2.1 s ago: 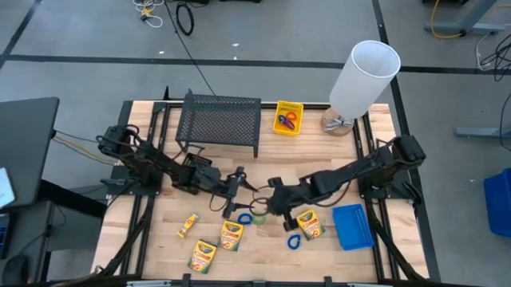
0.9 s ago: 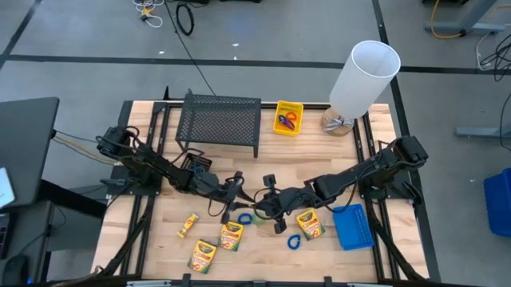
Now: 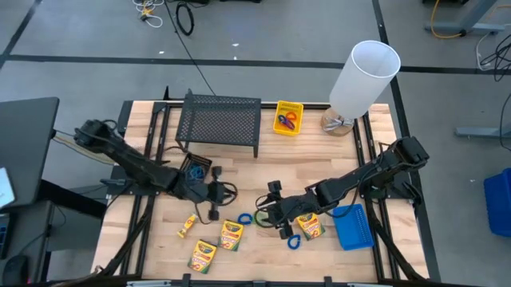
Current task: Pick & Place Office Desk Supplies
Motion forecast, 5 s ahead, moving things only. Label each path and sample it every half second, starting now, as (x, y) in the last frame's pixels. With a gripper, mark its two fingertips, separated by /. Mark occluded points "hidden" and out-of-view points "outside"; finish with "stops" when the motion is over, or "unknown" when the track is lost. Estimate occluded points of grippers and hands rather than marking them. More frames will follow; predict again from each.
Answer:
robot's left gripper: (237, 193)/(237, 194) (206, 174)/(206, 174) (192, 169)/(192, 169) (191, 174)/(191, 174) (190, 167)/(193, 172) (222, 167)/(226, 179) (241, 181)/(242, 195) (248, 182)/(249, 196) (226, 178)/(227, 191) (222, 177)/(224, 190) (222, 177)/(224, 190)
robot's right gripper: (261, 219)/(258, 206) (278, 211)/(276, 199) (278, 205)/(277, 194) (281, 206)/(280, 194) (281, 206)/(281, 194) (276, 208)/(275, 196) (266, 211)/(265, 200) (261, 215)/(259, 204) (261, 219)/(259, 208) (258, 211)/(258, 209) (255, 208)/(255, 208)

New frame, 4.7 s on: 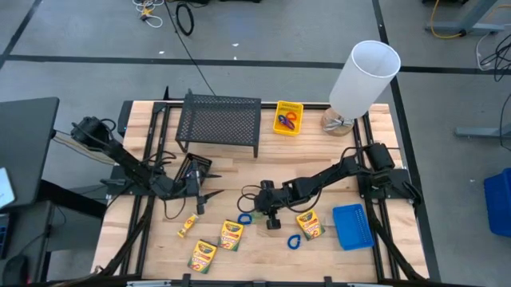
green hair tie: (258, 214) (252, 207) (265, 169) (278, 131) (288, 110) (292, 114) stops
robot's right gripper: (258, 211)/(258, 210) (251, 203)/(251, 202) (245, 172)/(245, 171) (266, 121)/(266, 121) (291, 103)/(292, 102) (292, 113)/(293, 111) (285, 119)/(291, 112) (271, 167)/(272, 158) (285, 212)/(282, 202) (291, 231)/(287, 218) (294, 239)/(291, 226)

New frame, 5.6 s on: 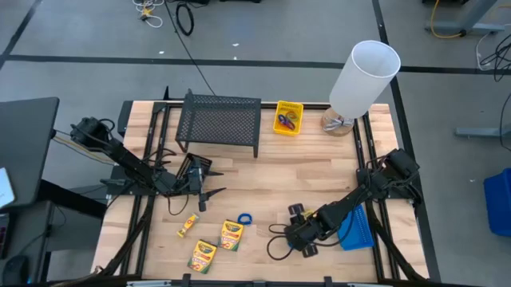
blue hair tie: (294, 242) hidden (263, 221) (248, 210) (240, 160) hidden hidden hidden hidden hidden (291, 119)
robot's right gripper: (292, 233)/(290, 225) (286, 217)/(285, 216) (266, 213)/(266, 212) (244, 209)/(244, 208) (238, 155)/(238, 155) (269, 103)/(269, 103) (287, 104)/(287, 104) (295, 113)/(295, 113) (294, 116)/(295, 114) (289, 117)/(295, 110) (270, 152)/(272, 143)

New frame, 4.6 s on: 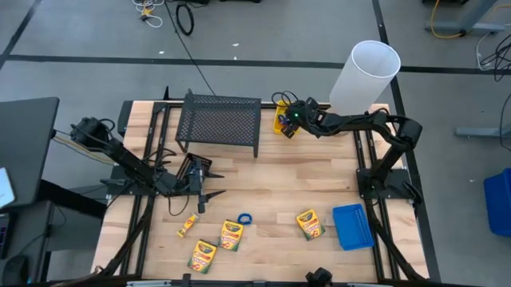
blue hair tie: (245, 218) (245, 218) (245, 218) (245, 218) (245, 218) (247, 217) (252, 207) (251, 184) (262, 145) (280, 112) (284, 115)
robot's right gripper: (288, 117)/(294, 110) (268, 163)/(269, 154) (258, 198)/(258, 188) (247, 212)/(246, 203) (246, 218)/(245, 209) (248, 212)/(248, 211) (253, 202)/(253, 202) (246, 187)/(246, 187) (264, 137)/(264, 136) (284, 110)/(284, 109) (288, 115)/(288, 114)

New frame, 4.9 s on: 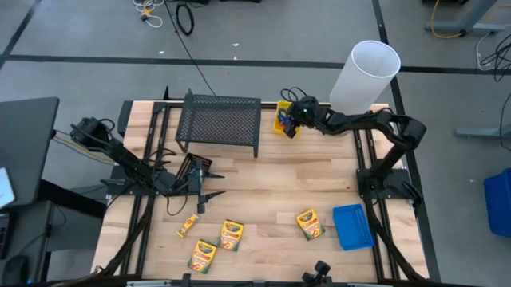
robot's left gripper: (225, 177)/(226, 191) (225, 177)/(226, 191) (211, 169)/(216, 182) (203, 202)/(199, 214) (215, 179)/(213, 190) (212, 164)/(210, 175) (198, 151)/(198, 161) (197, 145)/(198, 155) stops
robot's right gripper: (287, 114)/(287, 114) (288, 115)/(289, 113) (283, 120)/(288, 114) (279, 124)/(283, 116) (279, 125)/(283, 118) (280, 127)/(284, 120) (281, 135)/(284, 127) (290, 174)/(291, 165) (321, 207)/(322, 199) (343, 220)/(343, 220) (337, 210)/(337, 210)

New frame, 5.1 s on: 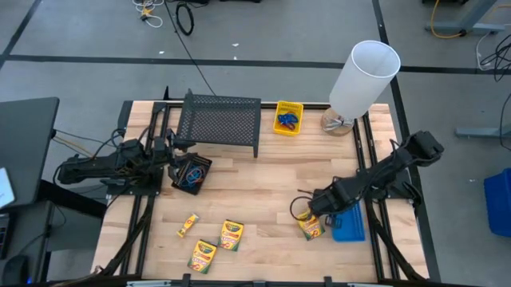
blue plastic basket: (347, 220) (329, 204) (311, 189) (304, 183) (304, 183) (291, 184) (278, 182) stops
robot's right gripper: (334, 206)/(334, 206) (316, 185)/(316, 185) (290, 176)/(290, 176) (292, 168)/(292, 168) (329, 175)/(329, 175) (309, 188)/(309, 188) (289, 183)/(289, 183) (287, 186)/(287, 186) (297, 188)/(297, 187) (305, 184)/(305, 184) (289, 182)/(289, 182)

